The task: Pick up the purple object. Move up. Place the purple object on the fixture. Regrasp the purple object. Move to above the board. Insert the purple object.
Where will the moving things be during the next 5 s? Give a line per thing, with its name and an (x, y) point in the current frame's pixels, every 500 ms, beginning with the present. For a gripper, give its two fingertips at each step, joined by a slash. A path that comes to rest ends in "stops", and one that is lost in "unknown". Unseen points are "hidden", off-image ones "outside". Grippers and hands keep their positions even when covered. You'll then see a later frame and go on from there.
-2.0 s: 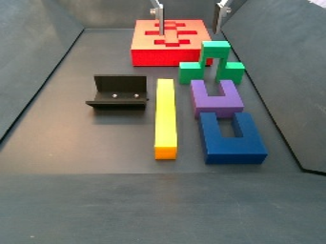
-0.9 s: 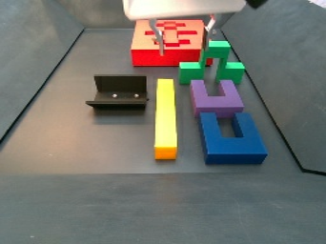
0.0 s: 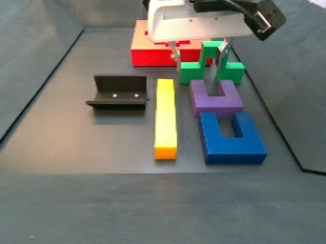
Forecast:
gripper: (178, 68)/(214, 66) (186, 72)/(221, 70) (182, 82)/(217, 80) (181, 82)/(216, 80) (181, 85)/(215, 83) (178, 89)/(211, 87) (179, 89)/(212, 87) (187, 88)/(208, 87) (192, 89)/(206, 87) (192, 90)/(207, 89) (189, 89)/(204, 88)

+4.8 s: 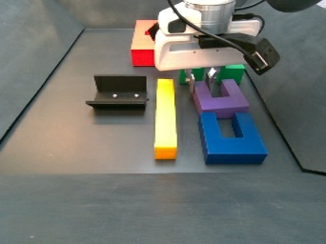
purple U-shaped block: (221, 99) (222, 89) (214, 75) (191, 55) (168, 45) (151, 49) (135, 54) (125, 58) (116, 60) (116, 65) (115, 70)
gripper: (190, 90)/(205, 89) (189, 78)/(204, 77) (183, 65)/(200, 65) (157, 39)/(175, 39) (139, 26)/(158, 27) (126, 34)/(144, 36) (112, 34)/(130, 36) (103, 36)/(121, 39) (92, 36)/(111, 40) (87, 42)/(105, 44) (91, 54)/(108, 55)

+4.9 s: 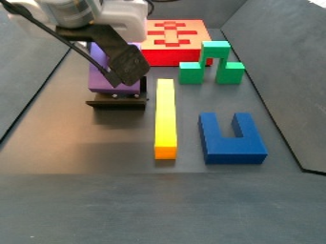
purple U-shaped block: (115, 69) (114, 73) (116, 75) (119, 77) (118, 78) stops
gripper: (90, 51)/(107, 52) (91, 56)/(108, 57) (89, 56)/(106, 58) (94, 60)/(110, 61) (83, 60)/(120, 62) (78, 55)/(116, 57) (75, 46)/(115, 47) (76, 37)/(116, 43) (76, 31)/(114, 36) (74, 39)/(111, 43) (69, 49)/(108, 53)

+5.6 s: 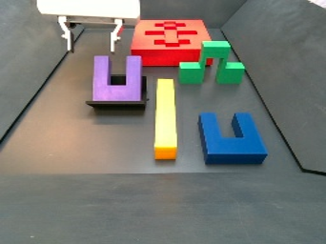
purple U-shaped block: (118, 80) (118, 80) (117, 80) (112, 80) (110, 79) (109, 78) (110, 79) (93, 12) hidden hidden hidden
gripper: (71, 51)/(111, 52) (75, 58)/(113, 60) (77, 65)/(115, 67) (89, 69)/(105, 69) (89, 69)/(105, 70) (85, 67)/(102, 68) (86, 68)/(103, 69) outside outside outside outside

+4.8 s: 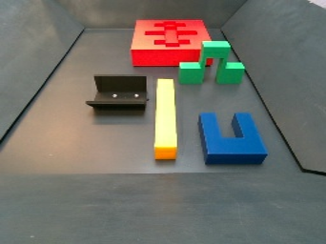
purple U-shaped block: hidden hidden hidden hidden (160, 1) (162, 3) (165, 7) (167, 10) (172, 11) stops

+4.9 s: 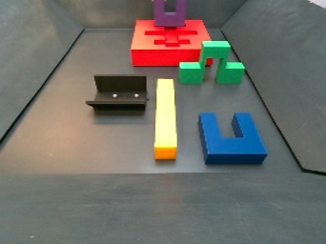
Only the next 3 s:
purple U-shaped block: (170, 11) (169, 11) (169, 12) (170, 12) (172, 13) (171, 17) (171, 18)
gripper: outside outside outside outside (153, 0)/(165, 1) (153, 10)/(164, 11) (153, 12)/(165, 12)

